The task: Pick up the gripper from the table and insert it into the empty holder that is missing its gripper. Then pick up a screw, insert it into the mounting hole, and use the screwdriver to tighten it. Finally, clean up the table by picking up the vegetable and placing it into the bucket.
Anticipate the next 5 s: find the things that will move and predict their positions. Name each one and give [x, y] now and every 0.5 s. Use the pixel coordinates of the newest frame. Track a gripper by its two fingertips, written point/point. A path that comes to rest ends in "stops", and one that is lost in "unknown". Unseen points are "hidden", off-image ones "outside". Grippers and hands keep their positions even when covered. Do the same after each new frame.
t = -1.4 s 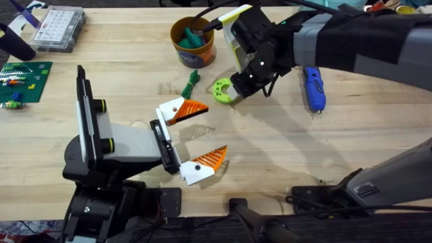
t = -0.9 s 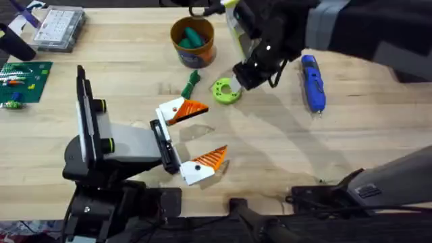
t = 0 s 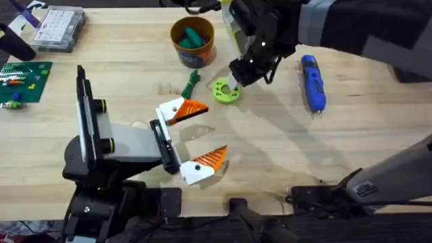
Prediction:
robot's right gripper: [236, 85]/[242, 82] [234, 89]/[240, 85] [233, 90]/[239, 87] [233, 90]/[239, 87] [233, 90]/[239, 87] [235, 89]/[237, 88] [236, 88]/[236, 88] [237, 89]/[237, 89] [245, 82]/[245, 82] [250, 61]/[250, 61] [225, 54]/[225, 54]

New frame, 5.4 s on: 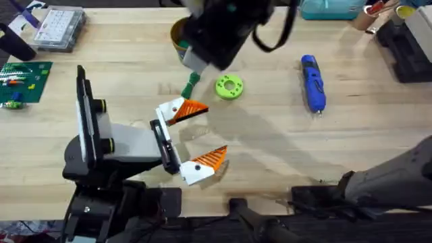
robot's right gripper: [198, 65]/[198, 65] [180, 91]/[180, 91] [180, 104]/[180, 104] [179, 105]/[179, 105] [176, 104]/[176, 104] [176, 104]/[176, 104] [177, 105]/[177, 105] [177, 107]/[177, 107] stops

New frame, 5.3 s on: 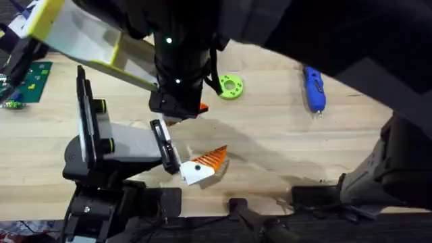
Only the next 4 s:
robot's right gripper: [177, 110]/[177, 110] [176, 111]/[176, 111] [176, 111]/[176, 111] [175, 111]/[175, 111] [175, 111]/[175, 111] [175, 111]/[175, 111] [174, 128]/[181, 90] [174, 127]/[182, 85] [204, 116]/[216, 68]

